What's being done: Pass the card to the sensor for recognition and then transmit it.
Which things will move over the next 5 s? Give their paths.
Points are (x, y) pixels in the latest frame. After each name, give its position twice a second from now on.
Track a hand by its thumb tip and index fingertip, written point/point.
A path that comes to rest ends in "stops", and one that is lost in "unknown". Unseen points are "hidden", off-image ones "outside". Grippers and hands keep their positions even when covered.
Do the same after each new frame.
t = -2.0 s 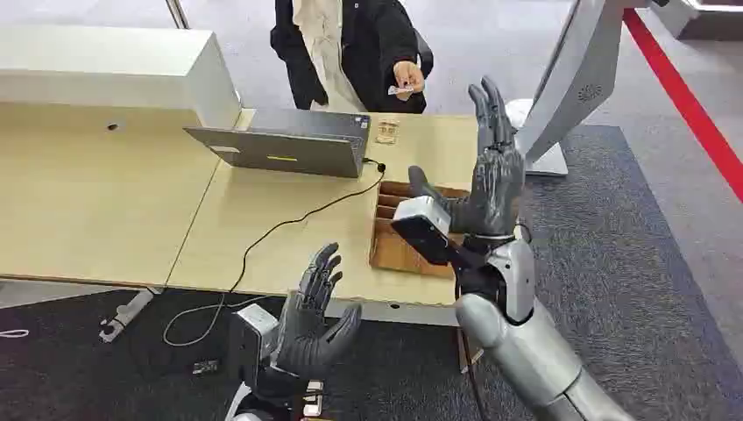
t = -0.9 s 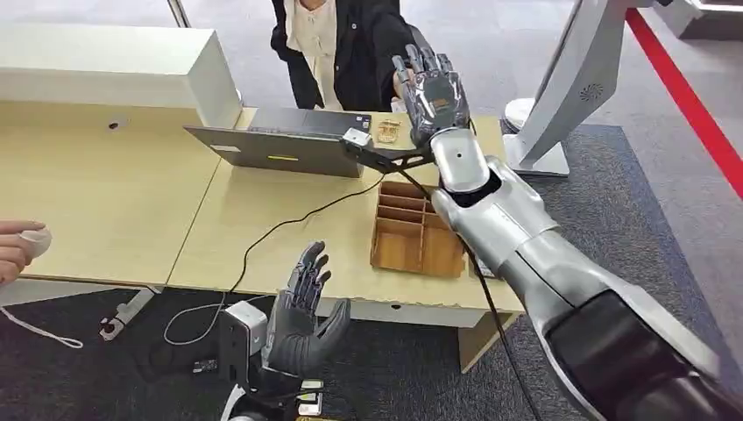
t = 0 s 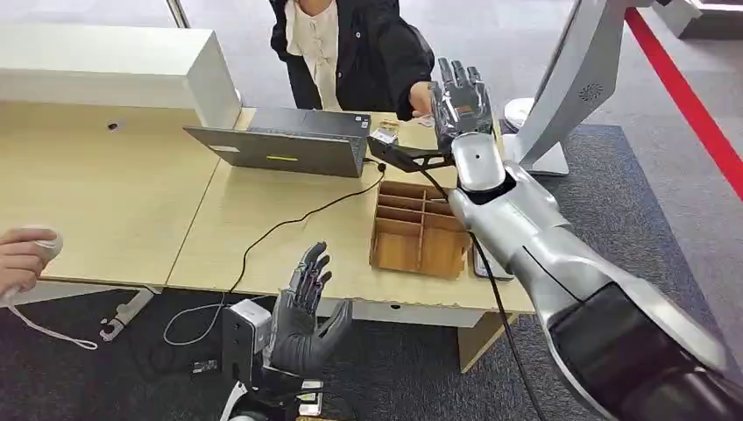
white ID card: (431, 120) (443, 120) (438, 95) (483, 155) (495, 172) (507, 190) (510, 211) (512, 227) (511, 238) (501, 239) (492, 238)
white handheld controller: (37, 251) (32, 251) (1, 297) hidden hidden hidden hidden hidden hidden hidden hidden
left robot hand: (348, 301)/(324, 243) (351, 302)/(327, 243) (352, 304)/(329, 244) (340, 307)/(316, 250) (333, 308)/(308, 252) (327, 309)/(300, 254) (323, 309)/(295, 255) (323, 310)/(294, 255) (319, 311)/(291, 256) stops
right robot hand: (437, 123)/(433, 83) (447, 122)/(442, 88) (441, 106)/(437, 80) (482, 162)/(477, 147) (493, 180)/(489, 165) (505, 197)/(500, 184) (507, 217)/(502, 205) (508, 231)/(504, 220) (511, 245)/(508, 235) (502, 248)/(500, 239) (494, 249)/(491, 240)
seated person's right-side hand: (425, 114)/(435, 117) (438, 119)/(440, 127) (432, 90)/(438, 98) (420, 119)/(425, 126) (418, 116)/(422, 122) (415, 113)/(420, 119) (413, 112)/(418, 117) (412, 112)/(417, 117) (408, 111)/(414, 117) stops
operator's hand: (56, 235)/(49, 252) (53, 235)/(49, 251) (10, 285)/(8, 312) outside outside outside outside outside outside outside outside

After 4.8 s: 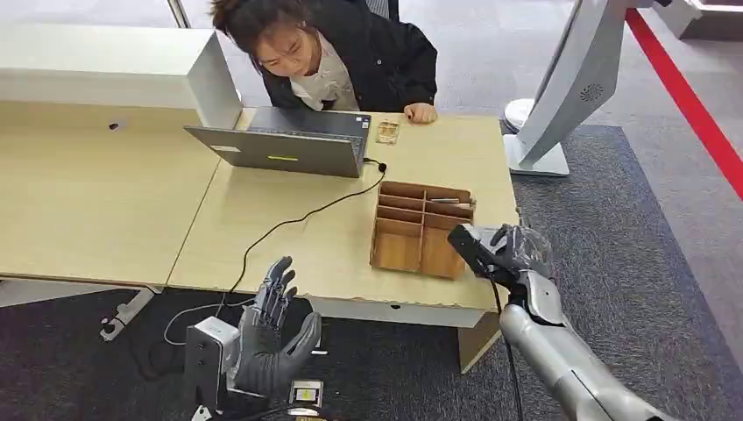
white ID card: (493, 238) (489, 238) (489, 241) (489, 233) (490, 226) (472, 158) (458, 104) (461, 100) (463, 95) (467, 94) (478, 95)
pink water bottle: hidden hidden (297, 98) (329, 93) (360, 88) (362, 87) (360, 81) (345, 56) (330, 31) stops
white handheld controller: hidden hidden hidden hidden (23, 411) (12, 303) (4, 217) (15, 213) (26, 209) (30, 209) (14, 216)
left robot hand: (316, 314)/(289, 257) (315, 315)/(288, 258) (312, 319)/(286, 262) (312, 317)/(284, 261) (311, 316)/(282, 261) (323, 313)/(297, 254) (333, 311)/(310, 249) (339, 312)/(317, 250) (345, 313)/(324, 250) (351, 316)/(332, 252) (354, 320)/(337, 254)
right robot hand: (496, 249)/(493, 240) (491, 249)/(488, 241) (490, 251)/(485, 244) (488, 243)/(484, 234) (486, 235)/(483, 224) (468, 170)/(463, 155) (455, 117)/(448, 100) (461, 112)/(456, 97) (467, 107)/(463, 95) (471, 107)/(468, 95) (484, 107)/(489, 70)
seated person's right-side hand: (406, 112)/(412, 119) (406, 112)/(412, 119) (391, 93)/(396, 99) (372, 77)/(371, 83) (353, 60)/(347, 67) (360, 60)/(354, 67) (373, 60)/(368, 69) (407, 66)/(414, 80) (441, 72)/(460, 90) (455, 84)/(464, 99) (469, 86)/(481, 99)
seated person's left-side hand: outside outside (281, 91)/(282, 102) (315, 69)/(316, 78) (348, 48)/(349, 55) (349, 64)/(351, 73) (345, 72)/(348, 82) (325, 40)/(330, 49) (305, 9)/(311, 16) stops
operator's hand: outside outside outside outside (41, 393)/(34, 413) (26, 287)/(22, 304) (18, 202)/(15, 218) (32, 202)/(27, 218) (45, 201)/(38, 219) (51, 199)/(45, 216) (35, 204)/(27, 226)

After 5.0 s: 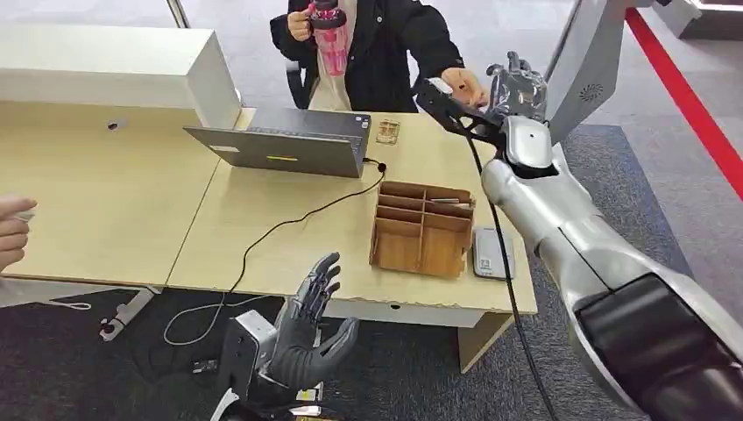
white ID card: (478, 95) (404, 83) (346, 77) (361, 94) (375, 111) (384, 123) (385, 126) (386, 130) stops
pink water bottle: (331, 37) (332, 27) (332, 19) (330, 19) (328, 20) (328, 20) (330, 22) (332, 23) (337, 27) (348, 52) (358, 94)
white handheld controller: (14, 216) (11, 283) (11, 336) (28, 333) (44, 330) (56, 330) (61, 337) (66, 343) (66, 342) (55, 331) (47, 325)
left robot hand: (354, 320)/(337, 254) (348, 318)/(329, 255) (343, 316)/(323, 257) (343, 315)/(321, 257) (342, 315)/(320, 256) (340, 313)/(318, 255) (338, 312)/(315, 254) stops
right robot hand: (484, 107)/(489, 70) (464, 150)/(473, 98) (446, 185)/(458, 124) (438, 193)/(450, 137) (430, 200)/(442, 151) (427, 205)/(440, 160) (433, 207)/(445, 162) (438, 208)/(450, 163) (445, 209)/(453, 174) (447, 209)/(453, 180) (441, 210)/(450, 163)
seated person's right-side hand: (469, 86)/(481, 99) (400, 80)/(404, 91) (348, 77)/(346, 88) (364, 91)/(365, 102) (380, 105)/(383, 117) (385, 102)/(386, 115) (371, 76)/(365, 88) (357, 50)/(344, 61) (348, 37)/(331, 46) (356, 58)/(341, 66) (371, 87)/(358, 100)
seated person's left-side hand: (309, 10)/(312, 20) (308, 5)/(312, 13) (307, 1)/(312, 7) (306, 1)/(311, 6) (305, 0)/(310, 6) (305, 0)/(309, 6) (306, 1)/(311, 8) (308, 2)/(313, 10) (314, 7)/(319, 15) (328, 35)/(333, 43) (342, 76)/(347, 85)
operator's hand: (35, 204)/(27, 226) (30, 269)/(22, 292) (29, 322)/(22, 345) (47, 320)/(39, 341) (66, 318)/(57, 338) (78, 320)/(69, 339) (83, 327)/(73, 345) (87, 334)/(77, 352) (87, 333)/(76, 351) (79, 322)/(67, 341) (71, 315)/(60, 334)

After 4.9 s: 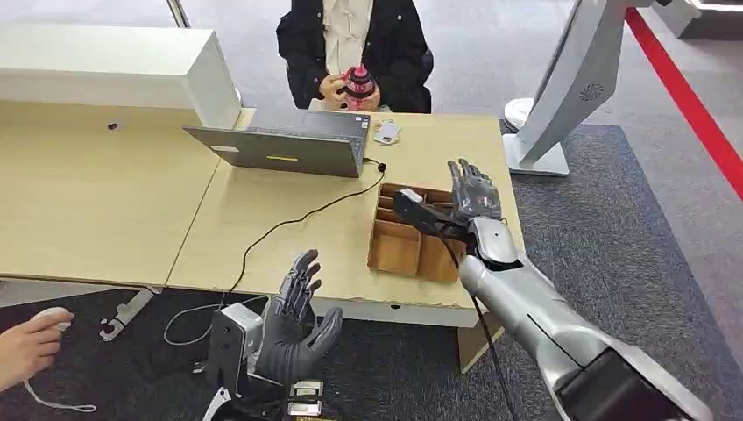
pink water bottle: (359, 94) (358, 94) (356, 94) (355, 94) (355, 95) (356, 96) (347, 96) (332, 93) hidden hidden hidden
white handheld controller: (48, 324) (45, 325) (43, 326) (41, 327) (33, 321) (28, 318) (29, 322) (27, 326) (30, 333) (32, 341) (35, 347)
right robot hand: (441, 210)/(450, 162) (440, 210)/(447, 170) (438, 210)/(443, 178) (437, 209)/(440, 186) (442, 193)/(445, 169) (446, 185)/(450, 150) (444, 197)/(456, 138) (443, 200)/(454, 141) (431, 203)/(439, 147) (419, 207)/(424, 152) (416, 210)/(421, 157)
seated person's right-side hand: (371, 88)/(359, 101) (368, 82)/(356, 93) (365, 76)/(353, 85) (362, 70)/(351, 77) (362, 68)/(350, 76) (363, 69)/(352, 78) (373, 88)/(368, 96) (377, 106)/(379, 111) (366, 103)/(364, 110) (354, 101)/(349, 108) (347, 99)/(340, 107)
seated person's left-side hand: (341, 78)/(347, 87) (343, 69)/(348, 77) (344, 60)/(348, 67) (345, 51)/(348, 57) (346, 53)/(351, 60) (345, 64)/(348, 74) (331, 80)/(329, 95) (317, 78)/(318, 91) outside outside outside
operator's hand: (72, 315)/(60, 334) (69, 316)/(59, 335) (66, 317)/(57, 336) (63, 319)/(56, 337) (56, 311)/(48, 331) (53, 307)/(43, 328) (54, 312)/(45, 332) (53, 315)/(43, 335) (55, 323)/(46, 341) (57, 331)/(48, 347) (60, 338)/(51, 354)

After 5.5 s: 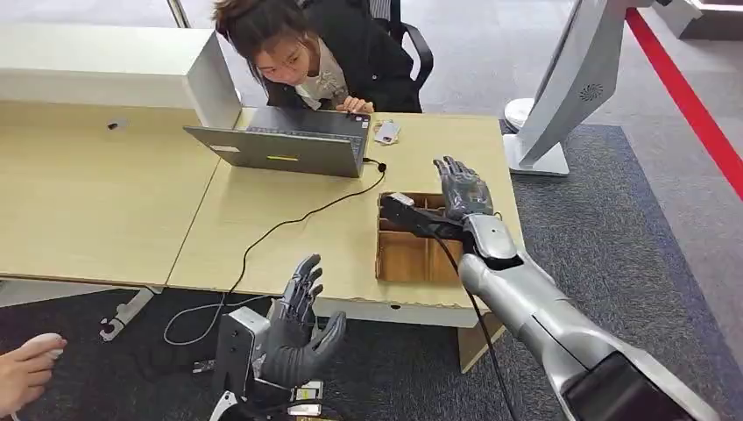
tan key card: (448, 209) (448, 209) (448, 209) (450, 208) (453, 205) (460, 183) (478, 131) (485, 107) (466, 88) (449, 90) hidden
white handheld controller: (39, 350) (41, 357) (41, 359) (42, 358) (32, 339) (15, 299) (12, 256) (4, 197) (0, 178) (6, 187) hidden
left robot hand: (341, 313)/(318, 255) (338, 314)/(315, 256) (338, 313)/(315, 255) (338, 313)/(315, 255) (338, 312)/(314, 255) (339, 312)/(315, 254) (342, 314)/(320, 254) (354, 320)/(336, 256) (362, 322)/(345, 256) stops
right robot hand: (426, 212)/(437, 160) (441, 213)/(448, 159) (446, 214)/(451, 162) (450, 213)/(453, 177) (452, 211)/(453, 194) (461, 190)/(460, 172) (481, 137)/(479, 119) (485, 114)/(484, 95) (468, 97)/(465, 77) (453, 97)/(449, 79) (445, 103)/(453, 61)
seated person's right-side hand: (347, 100)/(340, 108) (346, 101)/(339, 109) (351, 100)/(343, 107) (354, 99)/(346, 106) outside outside (438, 73)/(428, 97) (454, 74)/(456, 98) (449, 67)/(454, 90) (441, 71)/(447, 91) (432, 77)/(440, 94)
operator's hand: (65, 342)/(53, 362) (66, 350)/(53, 370) (65, 353)/(55, 371) (64, 352)/(56, 370) (54, 333)/(46, 351) (34, 291)/(28, 312) (28, 249)/(21, 269) outside (14, 174)/(10, 188) (25, 181)/(19, 197) outside

